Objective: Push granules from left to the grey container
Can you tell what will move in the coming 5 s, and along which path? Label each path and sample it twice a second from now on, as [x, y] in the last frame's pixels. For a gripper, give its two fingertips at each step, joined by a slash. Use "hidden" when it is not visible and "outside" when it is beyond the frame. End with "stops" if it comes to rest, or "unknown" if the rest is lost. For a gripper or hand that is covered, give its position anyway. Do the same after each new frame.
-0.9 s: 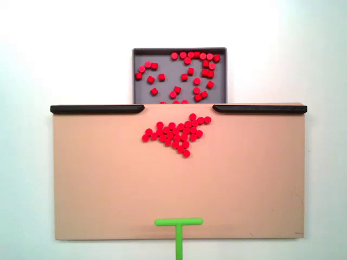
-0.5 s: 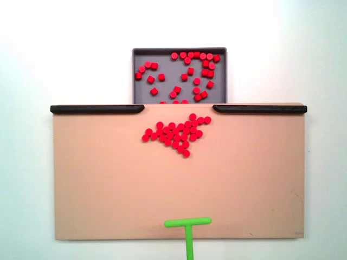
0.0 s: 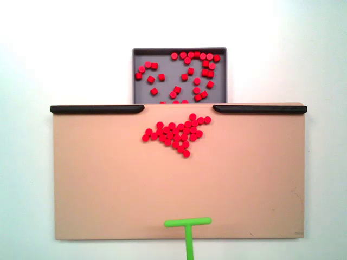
green T-shaped pusher: [189, 245] [189, 245] [189, 245] [188, 245] [185, 248] [155, 248] [130, 257] [114, 222] [98, 177] [95, 148] [102, 146]
robot gripper: outside outside outside outside outside outside outside [80, 222]/[89, 240] [65, 180]/[72, 198] [63, 144]/[67, 162] [72, 142]/[75, 159]

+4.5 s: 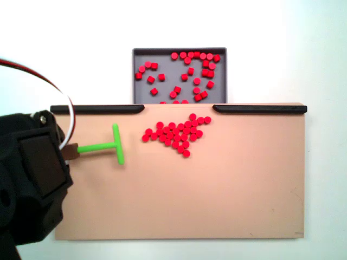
green T-shaped pusher: [95, 148] [102, 146] [110, 144] [117, 142] [129, 137] [138, 131] [143, 125] [148, 119] [153, 113] [160, 108] [165, 103]
pile of red granules: [177, 133] [177, 133] [177, 133] [177, 133] [180, 133] [182, 133] [184, 133] [185, 132] [187, 132] [187, 134] hidden
robot gripper: [63, 144]/[67, 162] [72, 142]/[75, 159] [80, 139]/[83, 157] [89, 137]/[91, 154] [102, 133]/[105, 149] [112, 129]/[116, 145] [119, 125]/[124, 140] [124, 122]/[130, 136] [130, 118]/[138, 132] [137, 117]/[148, 129] [145, 120]/[159, 128]

